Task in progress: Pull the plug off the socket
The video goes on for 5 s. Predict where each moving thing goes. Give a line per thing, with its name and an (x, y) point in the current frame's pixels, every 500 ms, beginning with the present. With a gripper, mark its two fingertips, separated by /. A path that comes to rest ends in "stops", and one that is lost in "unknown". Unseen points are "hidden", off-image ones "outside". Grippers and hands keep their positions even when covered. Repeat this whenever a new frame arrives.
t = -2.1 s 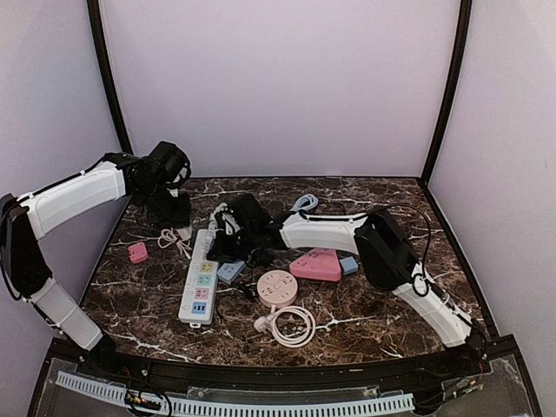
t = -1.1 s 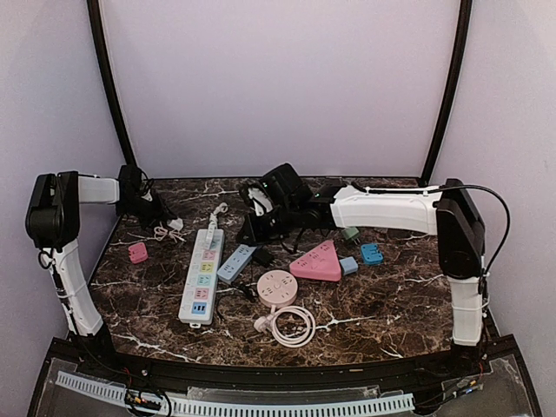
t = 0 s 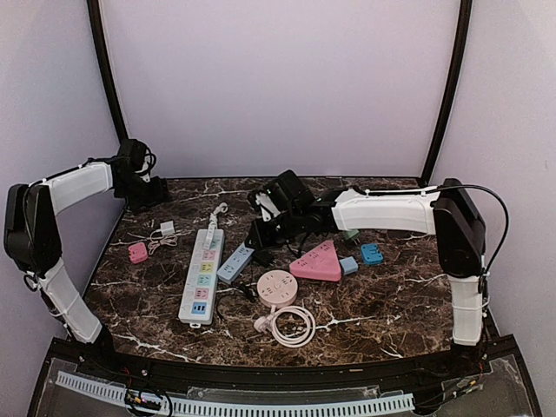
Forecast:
robot's left gripper: (151, 209)/(172, 200) (188, 224)/(211, 220) (173, 248)/(186, 242) (186, 251)/(193, 247) (194, 254)/(200, 251) (191, 250)/(197, 246) (203, 252)/(208, 249) stops
robot's right gripper: (247, 244)/(252, 243) (249, 243)/(271, 241) (212, 219)/(234, 219) (205, 235)/(224, 237) (208, 240)/(221, 242) (218, 242)/(228, 246) (218, 235)/(225, 239) (221, 238)/(224, 242) (221, 239)/(224, 242) (221, 239)/(224, 242) (217, 230)/(219, 233)

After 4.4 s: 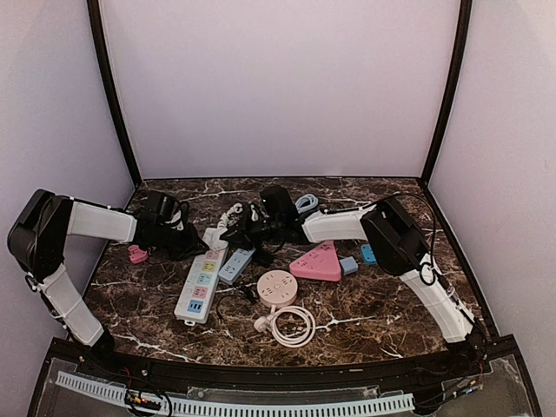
flat white square plug adapter: (215, 238) (216, 234) (232, 217) (310, 209) (384, 239) (407, 257) (410, 264) stops
robot's left gripper: (205, 251)/(208, 249) (205, 251)/(207, 250) (205, 251)/(207, 250) (205, 233)/(208, 231) (205, 223)/(208, 221) (204, 220)/(208, 218) (203, 220)/(208, 217) (197, 220)/(206, 214) (172, 206)/(198, 195) (151, 211)/(177, 199) (136, 215)/(164, 209)
robot's right gripper: (221, 239)/(224, 242) (219, 235)/(221, 238) (232, 220)/(235, 223) (311, 204)/(315, 206) (389, 241)/(394, 242) (407, 258)/(412, 258) (395, 257)/(411, 258) (385, 226)/(418, 232) (381, 204)/(412, 206) (407, 199)/(435, 201) (406, 215)/(434, 214)

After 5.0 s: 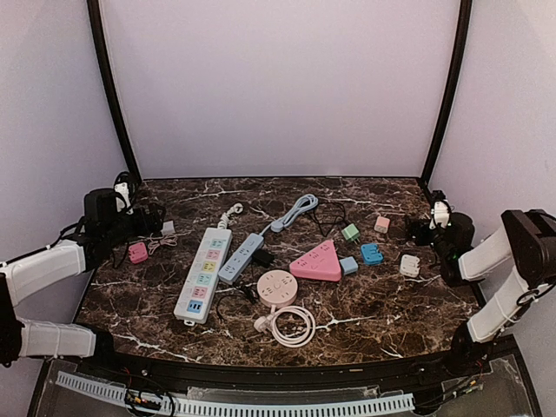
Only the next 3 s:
robot's left gripper: (136, 215)/(164, 209) (121, 217)/(149, 211) (121, 215)/(150, 210) (121, 219)/(148, 215) (127, 216)/(153, 215) (129, 214)/(156, 214) unknown

